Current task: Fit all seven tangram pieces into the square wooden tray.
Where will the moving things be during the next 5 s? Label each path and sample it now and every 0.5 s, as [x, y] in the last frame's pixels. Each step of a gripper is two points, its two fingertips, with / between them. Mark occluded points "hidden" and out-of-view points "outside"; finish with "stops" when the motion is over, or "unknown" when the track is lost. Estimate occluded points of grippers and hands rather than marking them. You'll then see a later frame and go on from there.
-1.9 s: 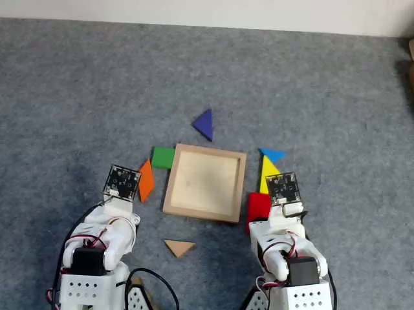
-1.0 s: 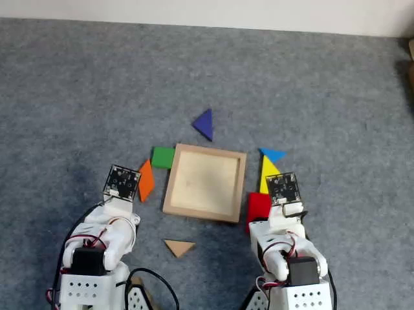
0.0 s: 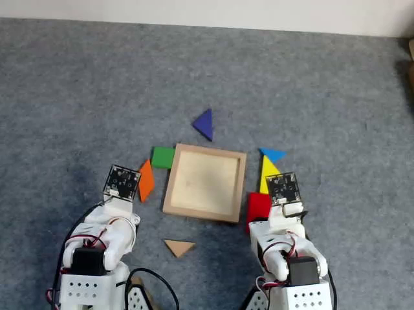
right gripper: [274, 211]/[280, 210] [274, 211]/[280, 210] [274, 211]/[280, 210] [281, 210]/[287, 210] [295, 208]/[301, 208] [289, 179]/[295, 178] [276, 185]/[285, 181] [271, 186]/[287, 179] [266, 187]/[289, 177] [263, 188]/[290, 175] [260, 189]/[287, 175]

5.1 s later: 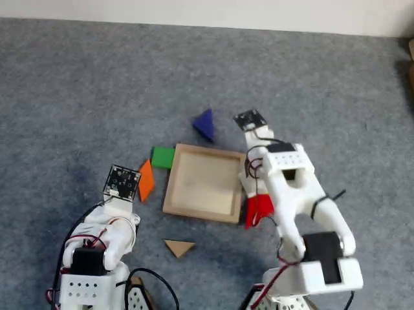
large yellow triangle: hidden [273, 183] [273, 183] [274, 183] [275, 183] [271, 182] [267, 185] [264, 185] stops
large red triangle: [261, 204] [262, 214] stops
right gripper: [260, 189]/[287, 175] [263, 194]/[287, 177] [264, 194]/[283, 177] [265, 193]/[283, 176] [266, 191]/[283, 176] [261, 183]/[278, 171] [241, 179]/[260, 174] [229, 170]/[249, 170] [233, 171]/[254, 167] [239, 180]/[260, 171] [246, 189]/[267, 174]

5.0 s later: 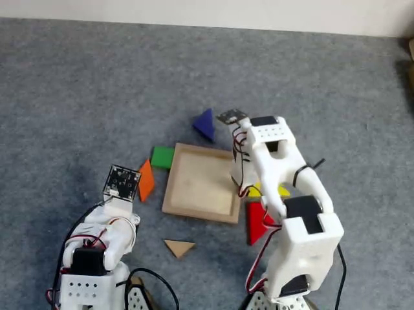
right gripper: [246, 189]/[267, 174] [246, 191]/[272, 174] [251, 188]/[276, 171] [256, 191]/[281, 173] [258, 200]/[282, 181] [256, 207]/[280, 188] [256, 207]/[275, 189] [258, 203]/[276, 186] [258, 193]/[276, 177] [243, 188]/[262, 177] [226, 181]/[248, 178]

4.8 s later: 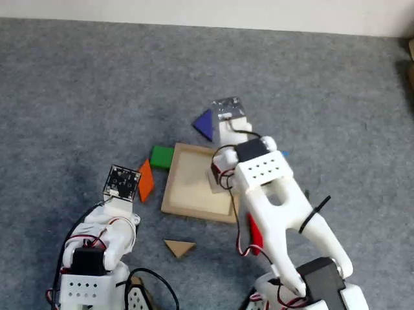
large yellow triangle: hidden [232, 182] [227, 184] [223, 185] [222, 184] [225, 184] stops
right gripper: [233, 181]/[255, 176] [216, 182]/[239, 180] [211, 182]/[234, 183] [206, 182]/[230, 183] [205, 179]/[232, 177] [214, 184]/[241, 180] [230, 177]/[256, 175] [250, 187]/[279, 188] [254, 208]/[286, 212] [253, 211]/[284, 220] [255, 210]/[283, 223]

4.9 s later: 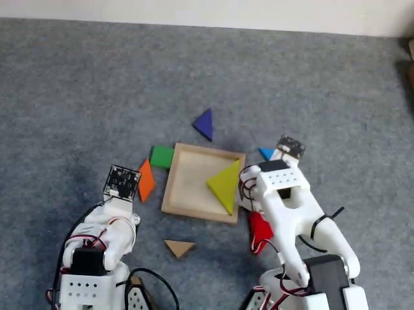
right gripper: [255, 210]/[283, 222] [253, 211]/[281, 224] [253, 211]/[280, 225] [254, 214]/[287, 226] [254, 217]/[291, 228] [252, 219]/[292, 228] [250, 218]/[290, 226] [251, 217]/[286, 226] [254, 214]/[284, 222] [258, 206]/[287, 211] [257, 207]/[285, 215]

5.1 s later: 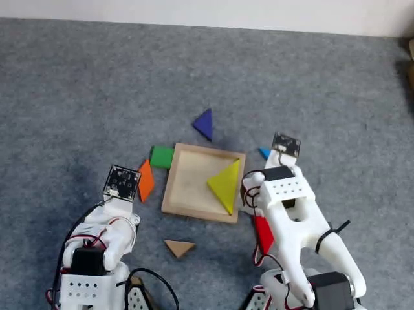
large red triangle: [268, 225] [268, 225] [270, 224] [271, 225] [271, 227] [271, 227] [272, 230] [273, 232] [273, 233] [272, 228] [270, 216]
right gripper: [257, 209]/[285, 216] [257, 212]/[285, 221] [259, 211]/[286, 223] [261, 213]/[286, 226] [262, 207]/[292, 216] [263, 203]/[295, 214] [261, 210]/[294, 221] [259, 215]/[290, 225] [258, 219]/[287, 227] [260, 222]/[285, 227] [261, 215]/[284, 219]

